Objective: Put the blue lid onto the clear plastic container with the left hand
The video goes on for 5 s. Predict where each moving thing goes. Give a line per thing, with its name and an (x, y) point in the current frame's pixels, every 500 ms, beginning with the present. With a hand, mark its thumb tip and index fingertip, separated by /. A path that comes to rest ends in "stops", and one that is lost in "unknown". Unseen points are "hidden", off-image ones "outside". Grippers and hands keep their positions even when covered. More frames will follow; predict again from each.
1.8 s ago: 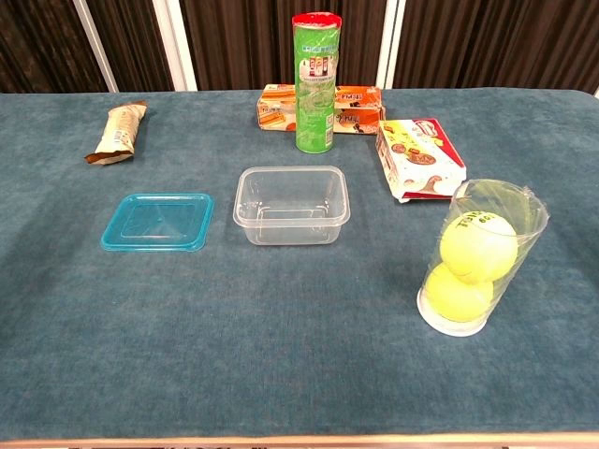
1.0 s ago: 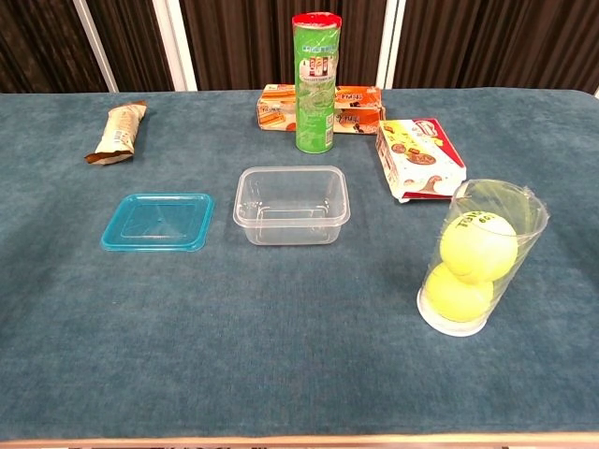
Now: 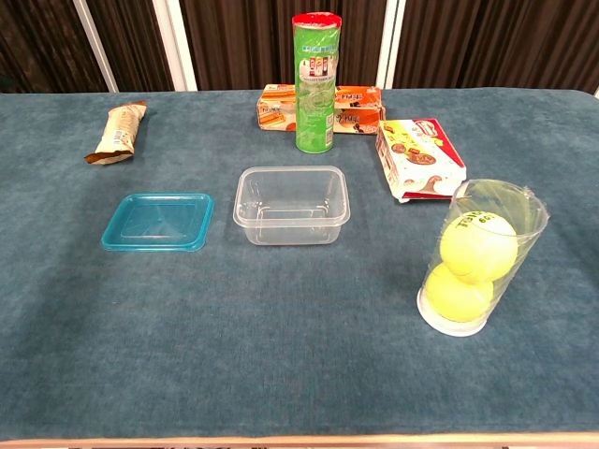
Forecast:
blue plastic lid: (158, 222) (158, 222) (158, 222) (158, 222) (158, 222) (158, 222) (157, 222) (156, 218) (154, 210) (162, 183) (198, 146)
left robot hand: outside (82, 191)/(122, 106) (116, 233)/(158, 154) (129, 245)/(173, 167) (140, 255)/(187, 177) (147, 258)/(194, 181) (149, 257)/(192, 179) (149, 253)/(190, 175) (147, 245)/(186, 167) (154, 217)/(195, 138) (190, 180)/(231, 97)

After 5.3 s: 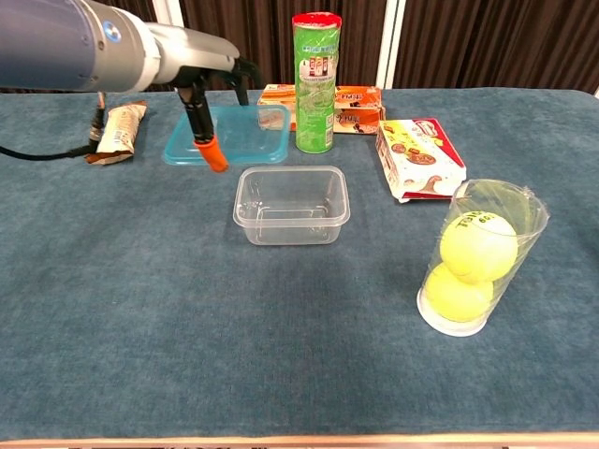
blue plastic lid: (228, 135) (268, 162) (281, 175) (291, 184) (287, 187) (292, 189) (290, 189) (291, 192) stops
left robot hand: (222, 169)/(259, 84) (265, 195)/(298, 115) (278, 209)/(308, 129) (288, 220)/(316, 140) (286, 223)/(314, 143) (291, 224)/(319, 145) (290, 224)/(316, 145) (291, 226)/(316, 148) (293, 229)/(315, 151) stops

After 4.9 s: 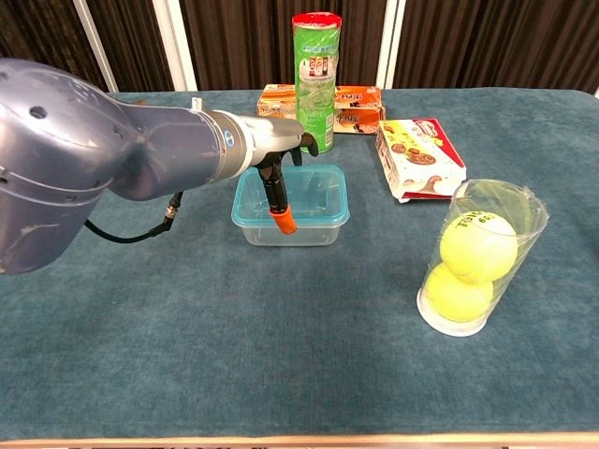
left robot hand: (290, 232)/(314, 154) (289, 230)/(318, 153) (285, 232)/(325, 151) (301, 175)/(327, 137) (310, 146)/(320, 137) (314, 140)/(317, 139) (317, 142)/(319, 140) (318, 151)/(321, 149) (317, 165)/(319, 163) (326, 170)/(328, 169) (330, 177)/(333, 176)

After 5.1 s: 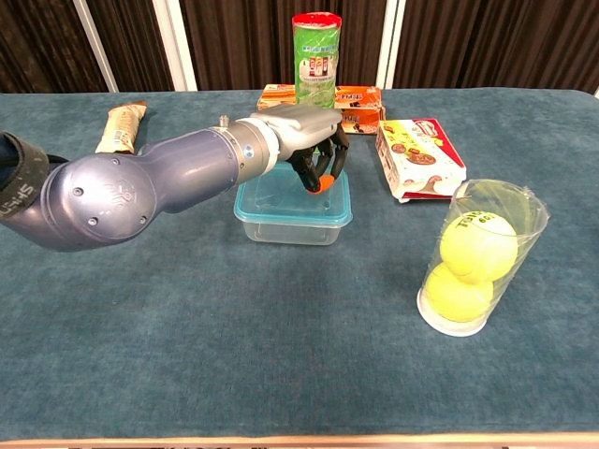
blue plastic lid: (294, 194) (294, 194) (291, 195) (290, 195) (290, 195) (290, 196) (290, 199) (294, 201) (299, 204) stops
left robot hand: (331, 179)/(334, 178) (331, 181)/(334, 181) (336, 173)/(339, 172) (355, 181)/(358, 180) (350, 201)/(353, 200) (331, 213)/(335, 212) (327, 216)/(330, 215) (332, 218)/(335, 217) stops

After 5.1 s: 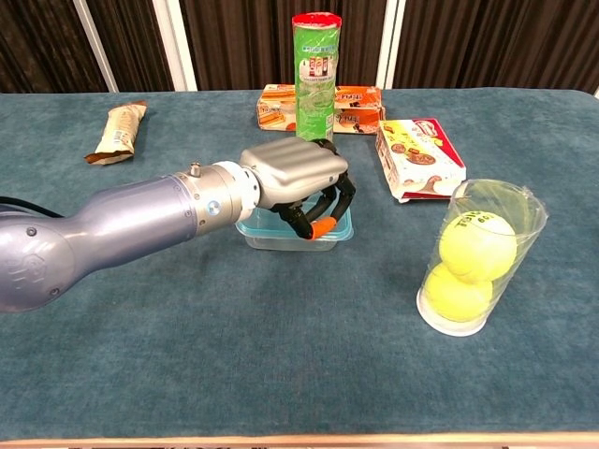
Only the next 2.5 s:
blue plastic lid: (295, 207) (293, 207) (289, 203) (285, 196) stops
left robot hand: (333, 221)/(336, 219) (328, 220)/(331, 218) (323, 215)/(326, 213) (324, 165)/(327, 164) (173, 94)/(138, 89) outside

